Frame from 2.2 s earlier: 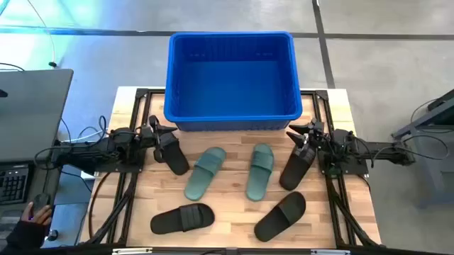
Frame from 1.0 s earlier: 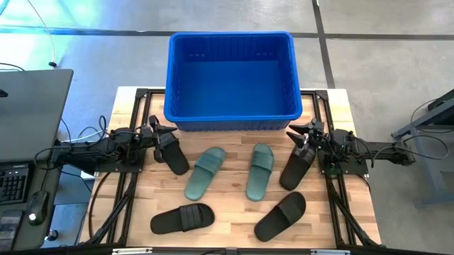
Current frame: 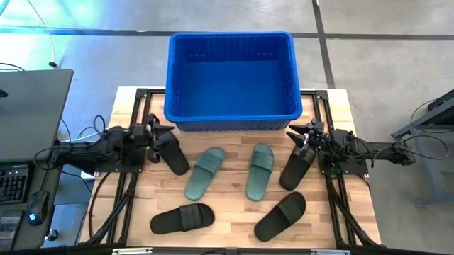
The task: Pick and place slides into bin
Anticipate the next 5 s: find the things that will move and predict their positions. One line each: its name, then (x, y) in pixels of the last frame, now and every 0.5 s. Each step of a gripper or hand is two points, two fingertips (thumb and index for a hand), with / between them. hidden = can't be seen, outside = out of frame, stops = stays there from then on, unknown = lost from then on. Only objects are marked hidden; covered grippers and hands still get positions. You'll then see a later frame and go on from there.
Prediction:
robot's left gripper: (174, 128)/(174, 138) (163, 111)/(164, 121) (173, 116)/(173, 127) (186, 128)/(185, 137) (190, 134)/(188, 142) (186, 126)/(182, 137) (185, 130)/(181, 140) stops
robot's right gripper: (286, 132)/(288, 126) (286, 132)/(288, 126) (287, 130)/(289, 125) (295, 131)/(292, 127) (317, 124)/(313, 117) (279, 141)/(276, 134) (293, 186)/(294, 181) (296, 165)/(299, 158) (301, 163)/(305, 157) (306, 158)/(310, 153) (304, 156)/(307, 152)

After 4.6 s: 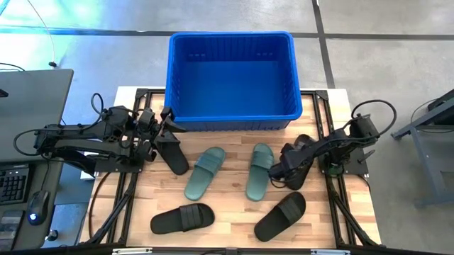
black slide sandal: (300, 162) (300, 164) (285, 172) (264, 172) (267, 89) (268, 87) (268, 84) (268, 84) (268, 88) (268, 93) (268, 93)
robot's right gripper: (304, 158)/(308, 153) (305, 155)/(307, 154) (295, 161)/(295, 160) (266, 154)/(266, 153) (278, 75)/(278, 74) (280, 61)/(280, 61) (273, 69)/(273, 69) (272, 78)/(272, 78) (269, 88)/(271, 83) (270, 88)/(273, 81) (259, 94)/(262, 87)

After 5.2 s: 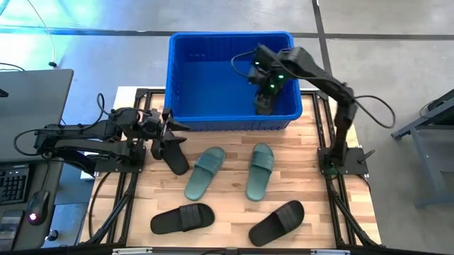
black slide sandal: (170, 150) (170, 150) (170, 150) (170, 150) (170, 150) (170, 150) (170, 150) (170, 150) (169, 149) (170, 157) (172, 167)
robot's left gripper: (190, 129)/(187, 139) (180, 122)/(176, 133) (180, 144)/(177, 153) (167, 148)/(167, 156) (164, 151)/(166, 158) (155, 151)/(158, 158) (162, 146)/(165, 152) (160, 148)/(164, 154) (155, 144)/(159, 149) (157, 144)/(157, 145) (164, 156)/(164, 156)
robot's right gripper: (255, 102)/(258, 95) (255, 150)/(255, 142) (252, 164)/(253, 154) (251, 161)/(252, 151) (251, 161)/(252, 151) (251, 161)/(252, 151) (248, 161)/(249, 151) stops

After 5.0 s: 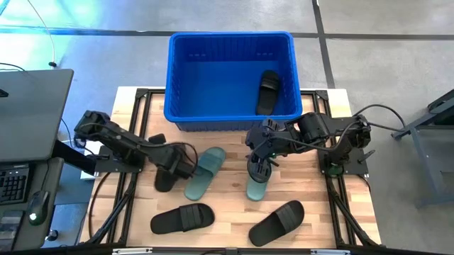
black slide sandal: (172, 167) (184, 177) (203, 102) (233, 80) (239, 85) (241, 87) (247, 89) (247, 92) stops
hand on the left: outside outside outside outside outside outside (238, 229)/(229, 225) (237, 231)/(227, 228) (240, 239)/(228, 234) outside outside
robot's left gripper: (164, 156)/(164, 156) (184, 158)/(184, 158) (195, 86)/(195, 86) (230, 63)/(230, 63) (235, 73)/(235, 73) (238, 76)/(240, 78) (246, 75)/(250, 80) (245, 80)/(250, 86) (251, 90)/(254, 95) (258, 83)/(260, 89) (256, 94)/(254, 102)
robot's right gripper: (246, 158)/(249, 148) (252, 156)/(254, 147) (257, 165)/(260, 155) (261, 175)/(265, 166) (262, 176)/(266, 166) (262, 177)/(267, 167) (263, 179)/(267, 169) (265, 183)/(269, 173) (268, 189)/(272, 179) (271, 193)/(274, 183) (262, 196)/(266, 185)

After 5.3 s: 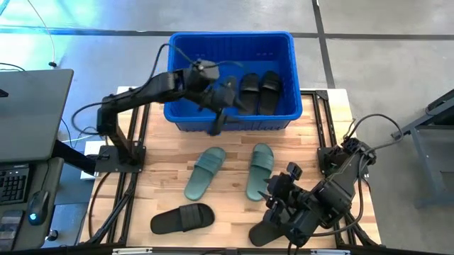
green slide sandal: (260, 171) (260, 171) (260, 171) (260, 171) (260, 171) (261, 169) (258, 180) (239, 159) (239, 98) (232, 82) (230, 80)
robot's left gripper: (247, 113)/(243, 123) (209, 150)/(204, 160) (199, 172)/(194, 182) (186, 192)/(180, 202) (188, 189)/(183, 200) (188, 189)/(183, 199) (189, 186)/(184, 197) (190, 152)/(188, 165) (187, 135)/(187, 147) (192, 114)/(193, 126) (200, 86)/(204, 98)
robot's right gripper: (259, 192)/(264, 182) (250, 194)/(255, 185) (239, 184)/(243, 176) (261, 173)/(265, 167) (259, 173)/(263, 167) (264, 160)/(269, 155) (262, 169)/(263, 168) (245, 140)/(245, 140) (246, 82)/(246, 82) (237, 67)/(237, 67) (234, 65)/(234, 65)

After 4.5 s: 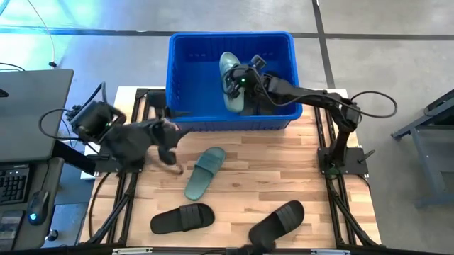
hand on the right: outside (253, 224)/(261, 221) (245, 216)/(255, 211) (243, 213)/(254, 208) outside outside outside outside outside outside outside
robot's left gripper: (192, 114)/(193, 126) (200, 86)/(204, 98) (212, 89)/(216, 100) (212, 93)/(216, 104) (213, 99)/(216, 110) (208, 104)/(210, 115) (207, 127)/(206, 137) (196, 157)/(194, 166) (204, 166)/(203, 174) (207, 159)/(206, 167) (207, 157)/(207, 158)
robot's right gripper: (237, 67)/(237, 67) (234, 65)/(234, 65) (227, 66)/(227, 66) (226, 71)/(229, 66) (225, 76)/(229, 70) (222, 80)/(225, 74) (221, 94)/(225, 86) (255, 118)/(259, 111) (252, 138)/(256, 130) (255, 139)/(260, 131) (259, 141)/(264, 134)

